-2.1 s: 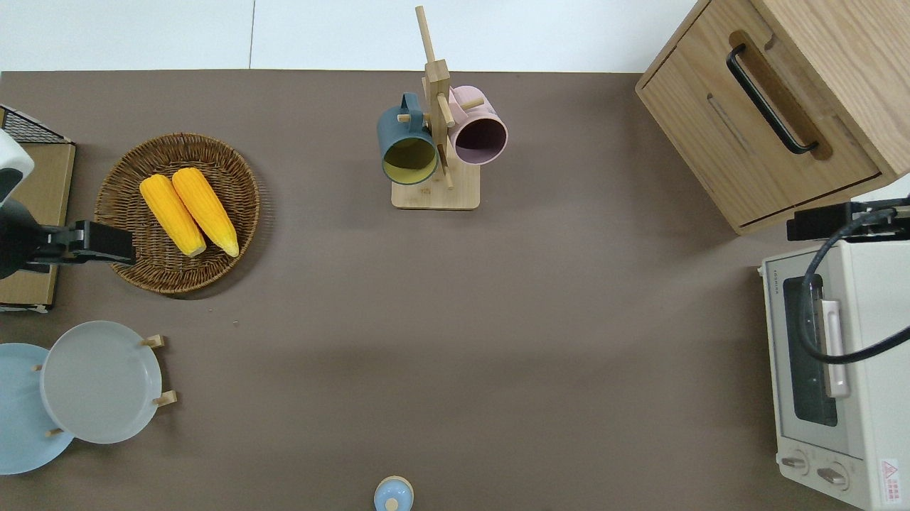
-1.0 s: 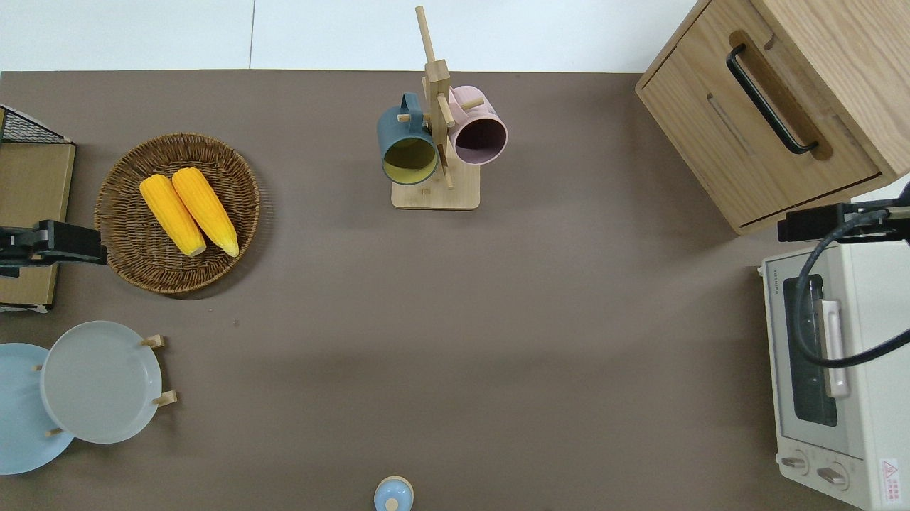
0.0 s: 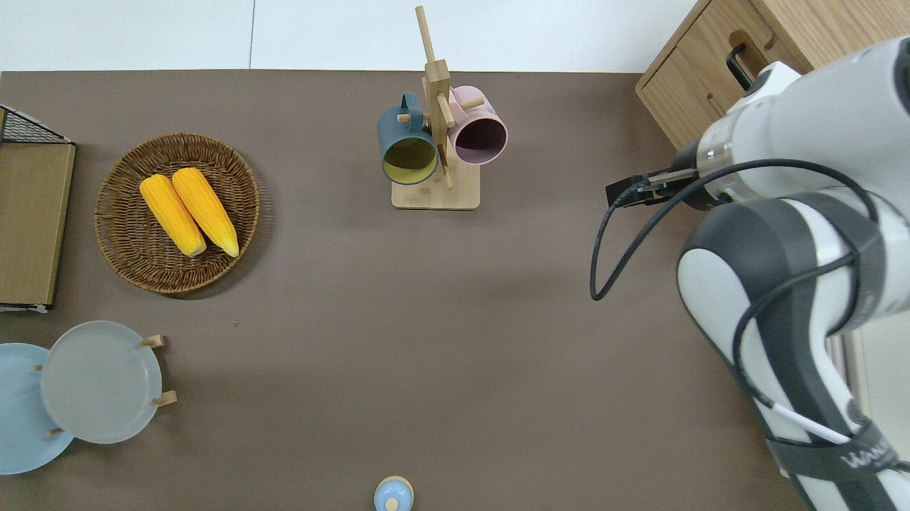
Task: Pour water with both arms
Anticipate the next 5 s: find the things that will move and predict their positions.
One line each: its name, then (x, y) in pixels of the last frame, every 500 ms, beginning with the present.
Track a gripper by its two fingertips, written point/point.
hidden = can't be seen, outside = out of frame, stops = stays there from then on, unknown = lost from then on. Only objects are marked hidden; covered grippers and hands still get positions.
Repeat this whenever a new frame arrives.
pink mug: (478, 126) (478, 126) (478, 126) (478, 126) (478, 126) (478, 124) (479, 120) (482, 115) (488, 109) (521, 99) (553, 120)
right gripper: (606, 187)/(610, 204) (555, 179)/(560, 195) (504, 170)/(510, 185) (482, 156)/(489, 171) (480, 138)/(487, 152) (479, 132)/(486, 147) (482, 131)/(489, 145) (485, 129)/(494, 143) (493, 125)/(502, 139) (532, 113)/(540, 128) (564, 130)/(572, 146)

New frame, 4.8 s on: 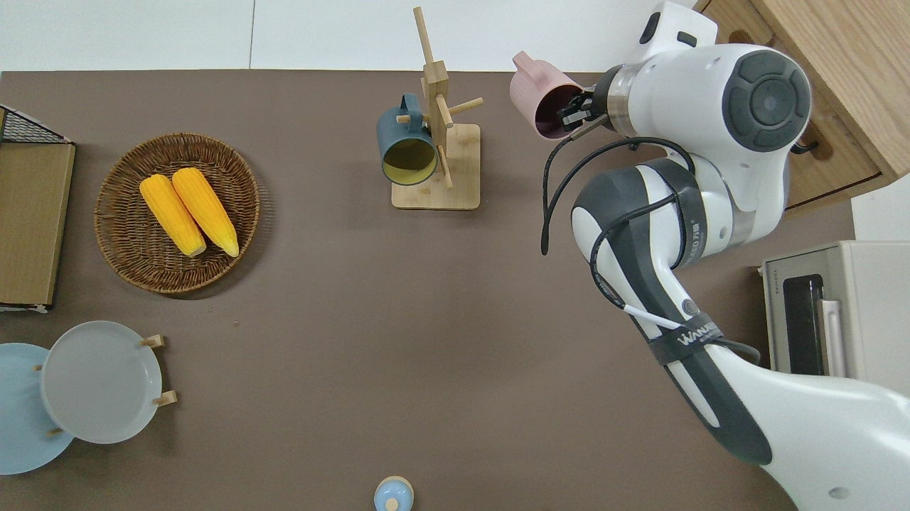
pink mug: (546, 97) (563, 154) (581, 212) (521, 253) (449, 290) (380, 326) (339, 333) (318, 339) (320, 326) stops
white and clear water bottle: hidden hidden hidden hidden hidden (8, 252) (41, 289) (84, 318) (120, 327) (135, 330) (184, 342)
left gripper: outside outside outside outside outside (7, 268)/(19, 231) (71, 320)/(83, 288) (122, 353)/(136, 319) (156, 362)/(170, 328) (169, 366)/(183, 332) (214, 380)/(229, 346)
right gripper: (559, 108)/(567, 124) (572, 164)/(579, 179) (584, 220)/(591, 234) (518, 254)/(522, 261) (441, 286)/(441, 283) (366, 316)/(363, 304) (326, 321)/(321, 310) (306, 333)/(299, 321) (304, 324)/(296, 311) (305, 319)/(300, 302) (356, 286)/(360, 268)

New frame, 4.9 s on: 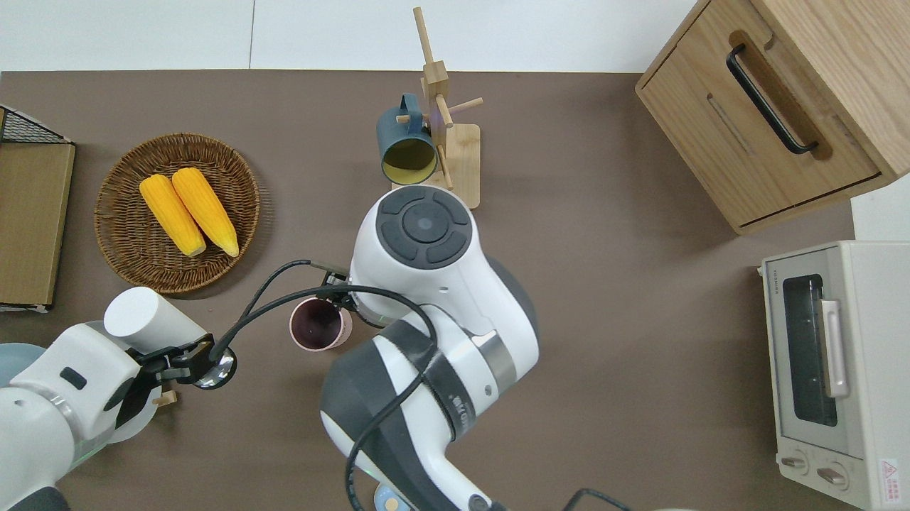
white and clear water bottle: (169, 338) (224, 355) (266, 366) (277, 376) (286, 380) (294, 384) (297, 386) (296, 383) (297, 380) (296, 383) (296, 387)
left gripper: (200, 375)/(215, 341) (251, 396)/(267, 362) (294, 409)/(309, 375) (304, 417)/(318, 385) (314, 416)/(325, 388) (324, 415)/(332, 391) (328, 410)/(336, 389) (327, 397)/(333, 376) (331, 389)/(335, 365) stops
right gripper: (321, 295)/(326, 278) (452, 259)/(455, 240) (564, 236)/(567, 216) (668, 228)/(666, 209) (701, 229)/(699, 209) (729, 231)/(726, 210) (746, 230)/(743, 209) (741, 229)/(741, 207) stops

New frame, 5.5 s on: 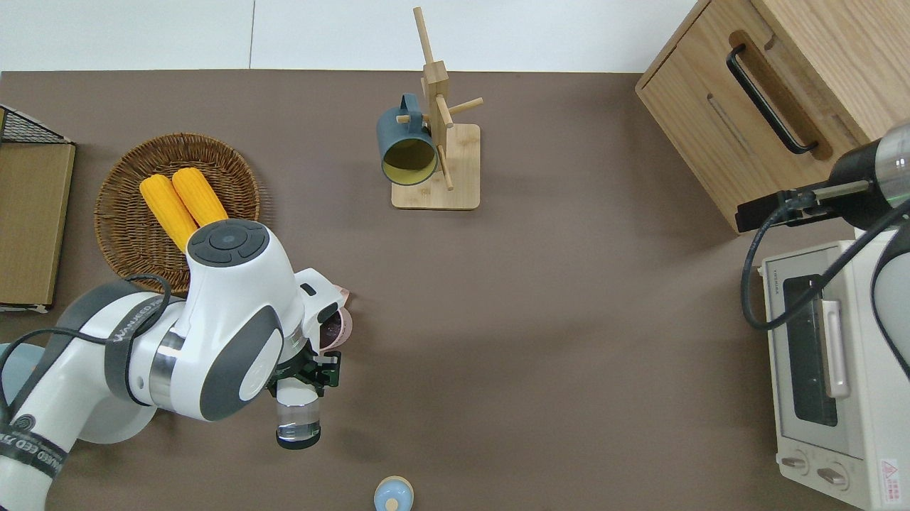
white and clear water bottle: (297, 383) (297, 383) (295, 385) (293, 386) (296, 385) (299, 384) (299, 382) (291, 380) (264, 370) (198, 342) (128, 314)
left gripper: (333, 386)/(340, 355) (333, 386)/(340, 354) (331, 388)/(338, 355) (329, 389)/(336, 357) (330, 394)/(337, 366) (332, 399)/(339, 376) (330, 402)/(338, 381) (324, 402)/(332, 380) (295, 393)/(304, 368) (229, 366)/(240, 338) (159, 338)/(172, 309)

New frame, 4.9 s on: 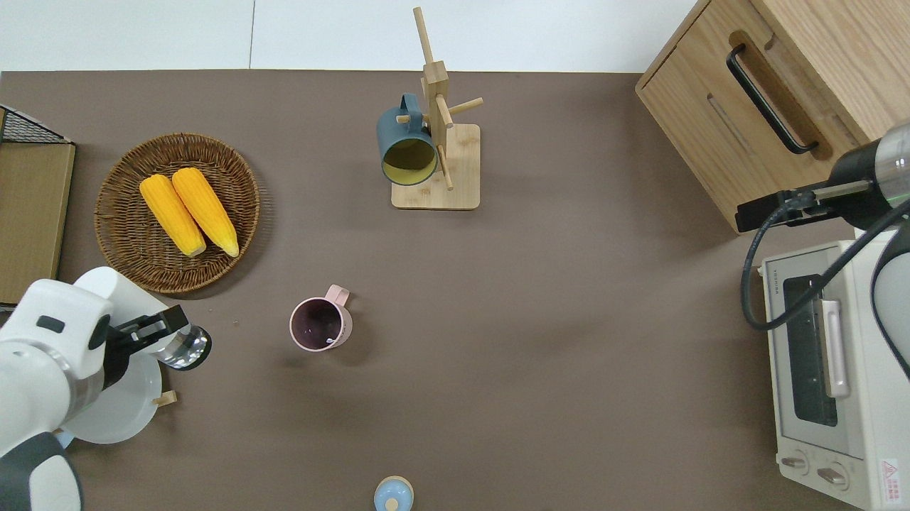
white and clear water bottle: (141, 318) (53, 291) hidden hidden hidden hidden hidden hidden hidden hidden hidden
left gripper: (172, 342)/(185, 312) (84, 315)/(95, 287) outside outside outside outside outside outside outside outside outside

